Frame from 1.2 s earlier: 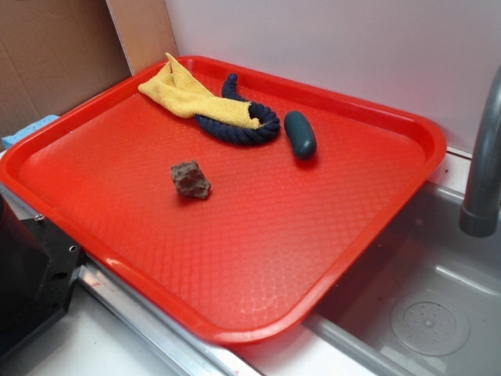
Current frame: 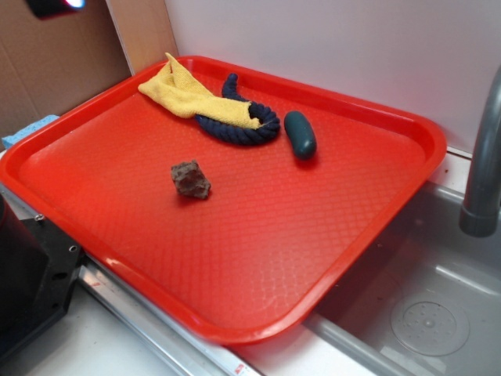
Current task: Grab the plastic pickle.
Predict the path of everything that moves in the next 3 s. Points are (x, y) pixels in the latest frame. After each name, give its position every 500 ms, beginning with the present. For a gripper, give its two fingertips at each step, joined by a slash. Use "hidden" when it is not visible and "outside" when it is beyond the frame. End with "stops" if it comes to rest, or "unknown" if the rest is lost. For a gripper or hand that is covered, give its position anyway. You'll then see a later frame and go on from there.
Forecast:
dark green plastic pickle: (301, 135) (301, 135) (301, 135) (301, 135) (296, 139) (256, 101) (167, 37)
robot's right gripper: (84, 16)/outside (205, 73)/(276, 46) (255, 120)/(318, 100) (273, 147)/(331, 132) (289, 148)/(328, 137) (267, 114)/(307, 110) (175, 37)/(215, 36)

